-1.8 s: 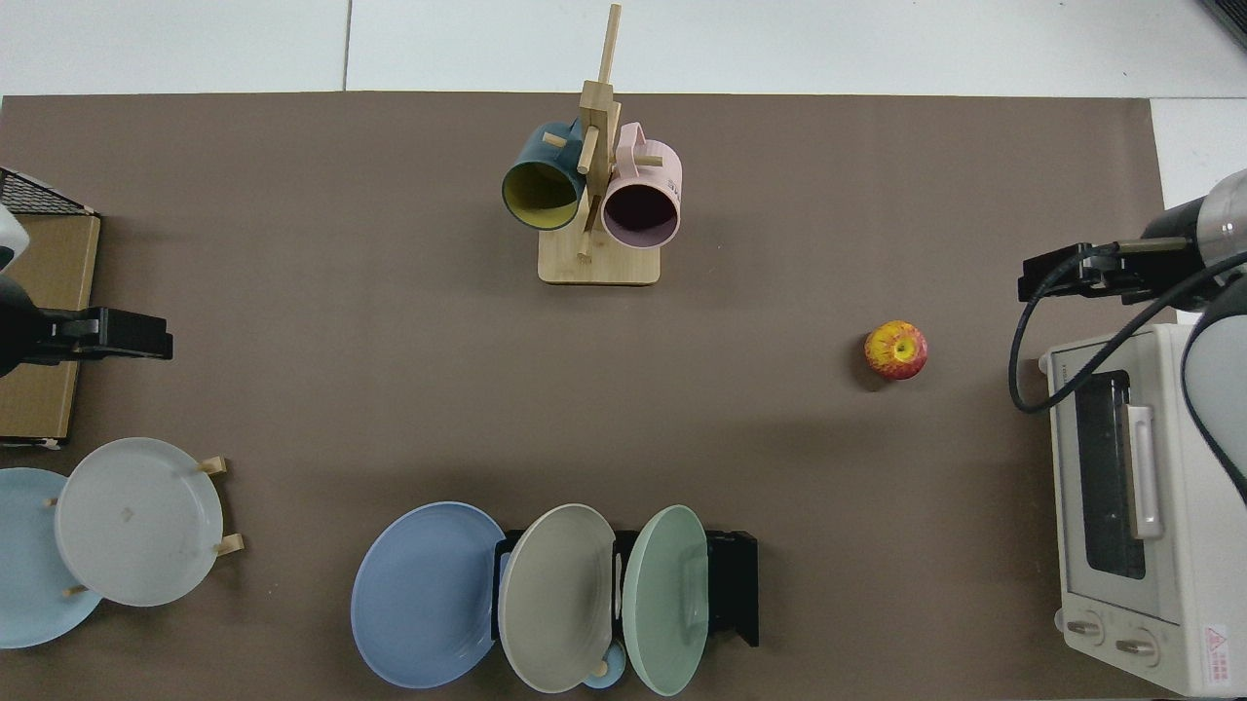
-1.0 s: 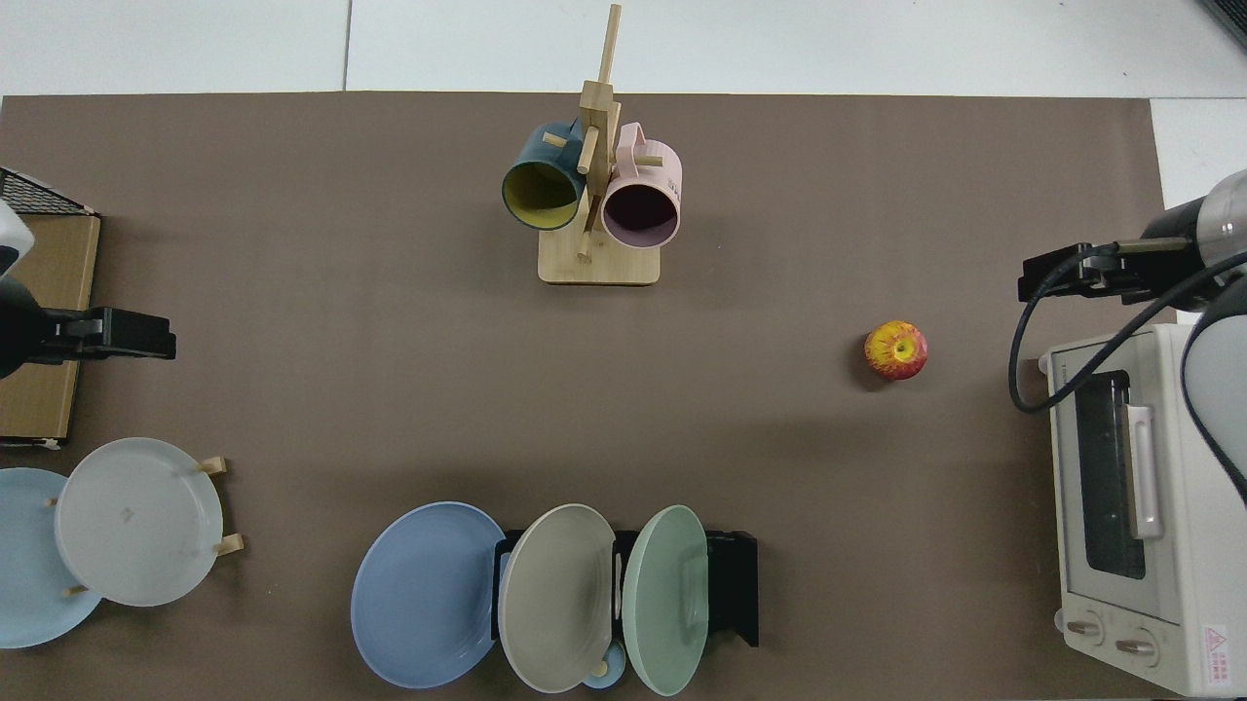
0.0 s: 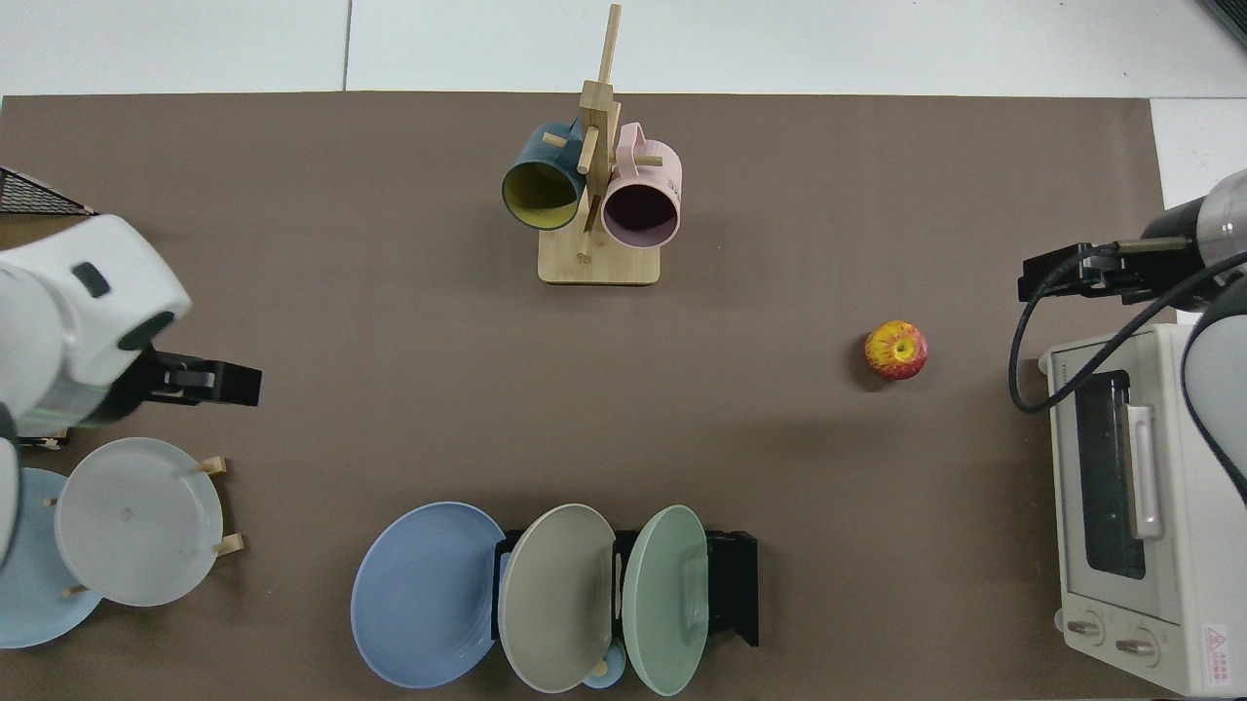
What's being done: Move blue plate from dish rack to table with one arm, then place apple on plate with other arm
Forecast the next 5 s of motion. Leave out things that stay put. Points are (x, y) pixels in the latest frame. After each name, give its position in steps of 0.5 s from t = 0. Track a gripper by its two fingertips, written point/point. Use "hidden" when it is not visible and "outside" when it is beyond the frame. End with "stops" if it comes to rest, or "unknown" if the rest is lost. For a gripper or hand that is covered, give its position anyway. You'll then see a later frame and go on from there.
blue plate: (429, 594) (429, 594) (429, 594) (429, 594) (429, 594) (429, 594) (424, 586) (390, 534) (418, 439) (507, 366) (616, 397)
red-yellow apple: (896, 350) (896, 350) (896, 350) (896, 350) (896, 350) (894, 350) (900, 341) (950, 325) (982, 323) stops
robot's left gripper: (254, 400)/(141, 389) (358, 520)/(258, 516) (380, 549)/(286, 549) (395, 564)/(305, 566) (407, 583)/(328, 582) (386, 585)/(366, 584) (380, 574)/(367, 574) (353, 546)/(342, 546) (288, 401)/(280, 401) (440, 362)/(433, 364) (564, 412)/(558, 413)
robot's right gripper: (1130, 293)/(1032, 290) (1142, 294)/(1045, 289) (1072, 286)/(980, 286) (958, 309)/(885, 308) (931, 335)/(864, 334) (914, 345)/(864, 344) (917, 332)/(867, 330) (967, 310)/(909, 307) (1013, 311)/(948, 309) stops

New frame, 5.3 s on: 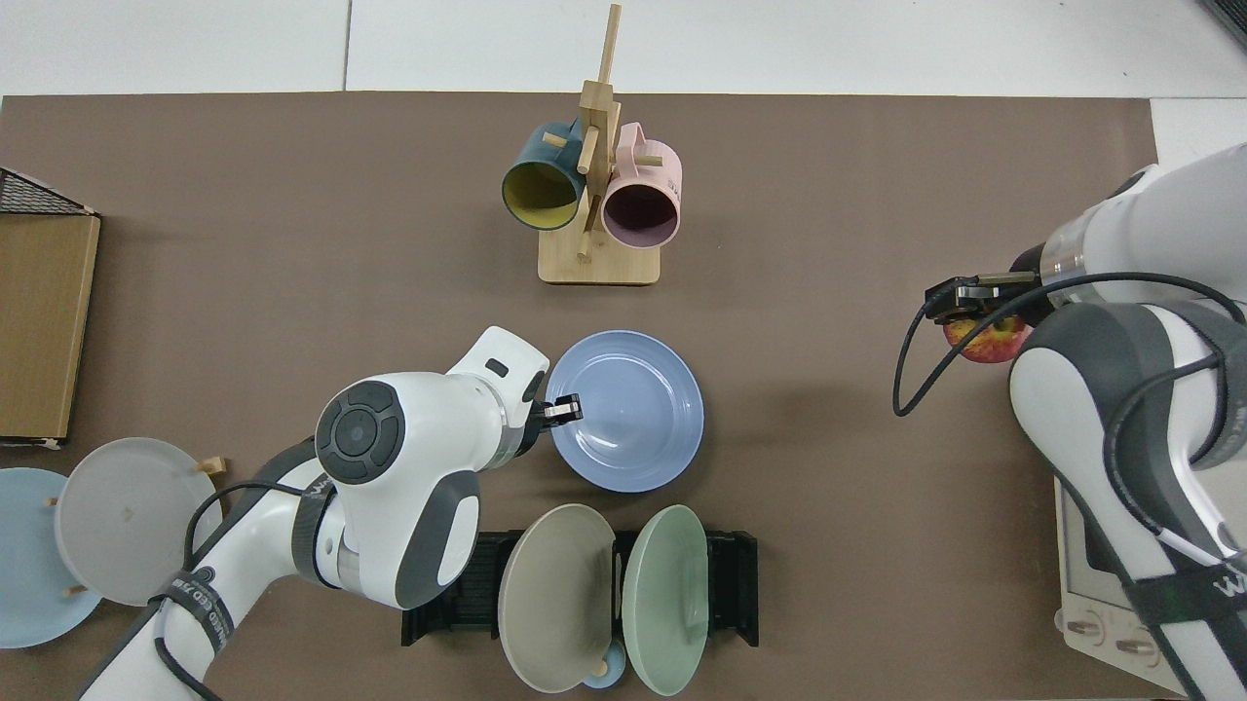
red-yellow apple: (988, 327) (979, 331) (951, 337) (946, 337) (805, 384) (659, 419) (631, 427) stops
robot's left gripper: (561, 418)/(555, 420) (563, 423)/(557, 425) (571, 419)/(559, 422) (566, 416)/(500, 428) (455, 373)/(373, 387) (224, 382)/(124, 387) (172, 396)/(63, 392) (177, 397)/(68, 392) (190, 396)/(82, 389) stops
robot's right gripper: (1008, 318)/(943, 316) (997, 321)/(933, 320) (973, 324)/(909, 325) (905, 342)/(840, 341) (823, 377)/(759, 369) (693, 413)/(636, 398) (661, 420)/(609, 406) (671, 421)/(605, 402) (677, 388)/(606, 365) (859, 297)/(776, 290) (1058, 275)/(967, 277)

